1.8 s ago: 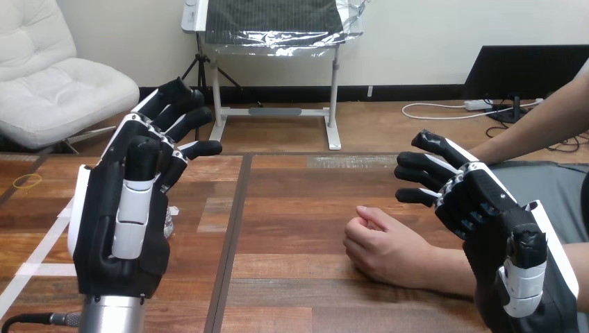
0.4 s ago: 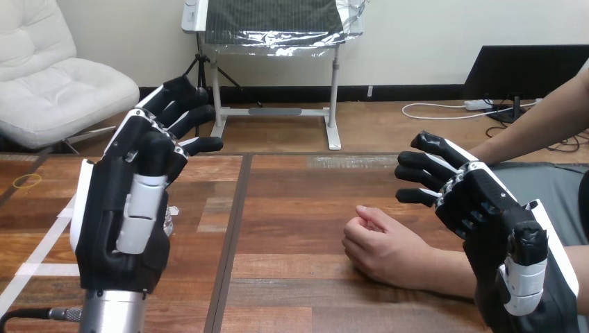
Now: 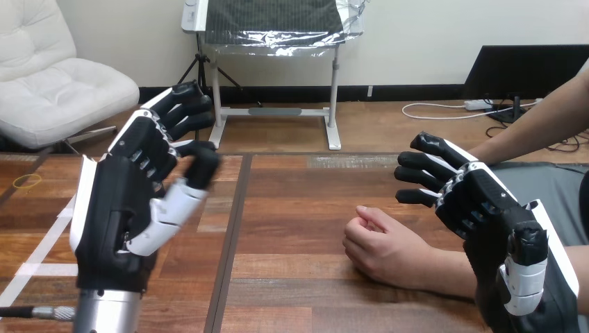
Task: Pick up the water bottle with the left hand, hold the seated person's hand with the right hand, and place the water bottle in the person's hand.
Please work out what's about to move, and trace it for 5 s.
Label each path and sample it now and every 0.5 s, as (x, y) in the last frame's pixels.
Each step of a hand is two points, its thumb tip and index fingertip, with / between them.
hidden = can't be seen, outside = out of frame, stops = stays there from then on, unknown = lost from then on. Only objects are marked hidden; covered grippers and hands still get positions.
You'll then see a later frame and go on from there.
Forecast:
left robot hand: (211, 152)/(194, 86) (247, 192)/(175, 75) (241, 202)/(133, 63) (226, 197)/(113, 64) (208, 189)/(91, 66) (185, 176)/(65, 71) (174, 167)/(59, 77) (171, 164)/(63, 82) (171, 163)/(71, 90) (176, 164)/(83, 97) (182, 166)/(96, 104)

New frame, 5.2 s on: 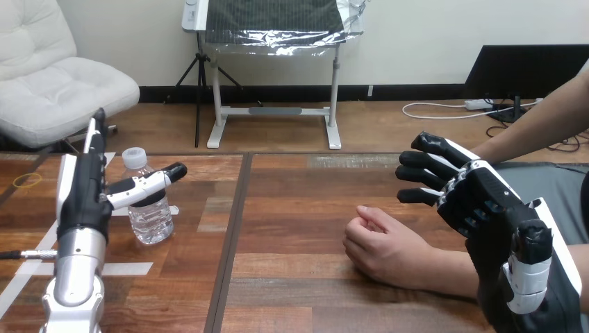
left robot hand: (186, 168)/(101, 109) (188, 168)/(108, 116) (190, 166)/(110, 117) (190, 166)/(111, 122) (190, 166)/(112, 127) (190, 167)/(114, 132) (191, 165)/(116, 131) (191, 165)/(116, 134) (193, 168)/(120, 138) (196, 172)/(129, 142) (199, 175)/(143, 146)

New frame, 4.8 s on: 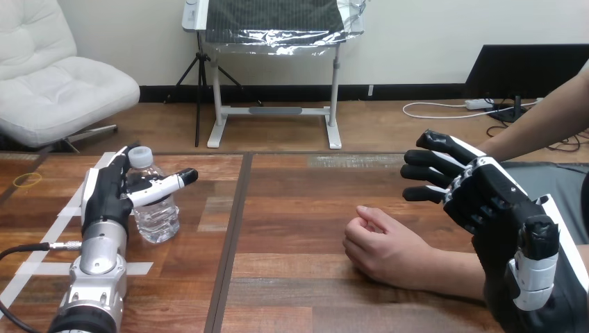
clear water bottle with white cap: (153, 197) (158, 203) (163, 210) (159, 214) (158, 216) (159, 216) (160, 215) (157, 210) (147, 211) (140, 215) (138, 215)
left robot hand: (198, 174)/(137, 143) (201, 178)/(152, 149) (203, 181)/(167, 155) (199, 178)/(168, 162) (195, 175)/(168, 166) (196, 175)/(170, 166) (197, 175)/(171, 166) (199, 169)/(174, 159) (200, 151)/(176, 138) (202, 120)/(178, 104) (209, 93)/(185, 75)
right robot hand: (540, 221)/(418, 138) (542, 221)/(418, 138) (543, 221)/(419, 137) (544, 221)/(421, 136) (544, 221)/(421, 136) (543, 220)/(421, 136) (542, 219)/(421, 136) (533, 218)/(418, 138) (511, 219)/(411, 143) (473, 215)/(400, 146) (444, 202)/(397, 133)

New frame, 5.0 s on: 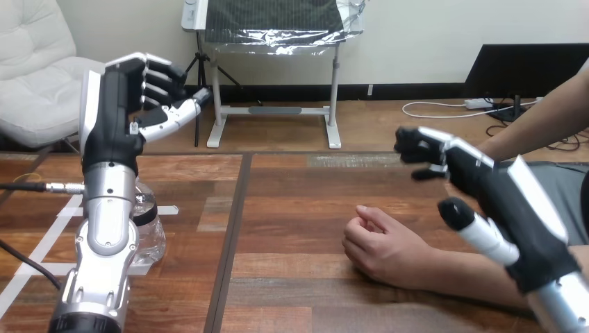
left robot hand: (209, 93)/(185, 75) (208, 100)/(183, 83) (208, 110)/(180, 83) (209, 114)/(167, 65) (209, 106)/(147, 45) (207, 102)/(132, 39) (202, 104)/(117, 41) (192, 113)/(103, 54) (182, 122)/(89, 66) (174, 126)/(81, 70) (172, 142)/(78, 86)
right robot hand: (444, 202)/(397, 133) (447, 186)/(403, 112) (450, 175)/(407, 99) (451, 176)/(407, 100) (450, 180)/(407, 104) (450, 182)/(406, 107) (450, 184)/(405, 110) (449, 185)/(404, 110) (448, 187)/(403, 111) (444, 188)/(399, 113) (442, 189)/(396, 113)

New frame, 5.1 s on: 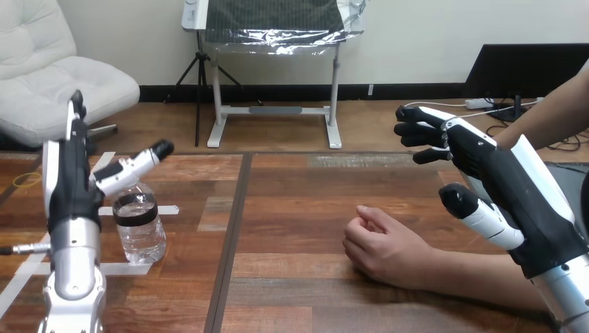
left robot hand: (171, 145)/(78, 90) (175, 160)/(84, 107) (177, 173)/(89, 125) (179, 185)/(93, 140) (181, 194)/(98, 153) (182, 203)/(103, 165) (186, 210)/(109, 172) (186, 211)/(113, 178) (186, 213)/(118, 184) (185, 211)/(124, 189) (183, 207)/(132, 193)

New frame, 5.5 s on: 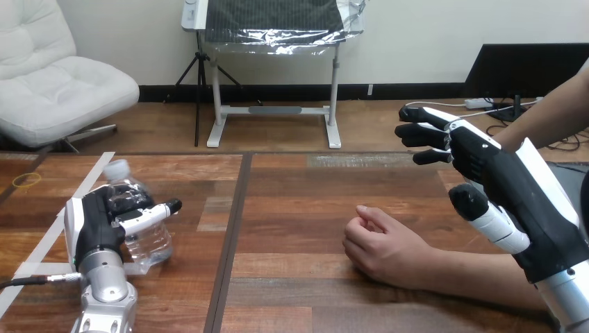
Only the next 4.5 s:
clear water bottle with white cap: (137, 214) (134, 216) (133, 216) (134, 209) (136, 196) (137, 180) (139, 164) (142, 141) (145, 125) (146, 122)
left robot hand: (180, 203)/(140, 198) (178, 203)/(142, 201) (176, 202)/(145, 201) (177, 195)/(146, 192) (179, 185)/(144, 177) (183, 169)/(142, 158) (187, 154)/(141, 138) (193, 133)/(140, 110) (198, 119)/(141, 93) (200, 117)/(142, 90)
right robot hand: (453, 190)/(399, 113) (453, 190)/(399, 112) (452, 191)/(398, 113) (433, 204)/(395, 125) (409, 224)/(393, 142) (407, 237)/(399, 150) (404, 250)/(405, 158) (422, 263)/(419, 172) (436, 275)/(430, 187) (446, 295)/(440, 209)

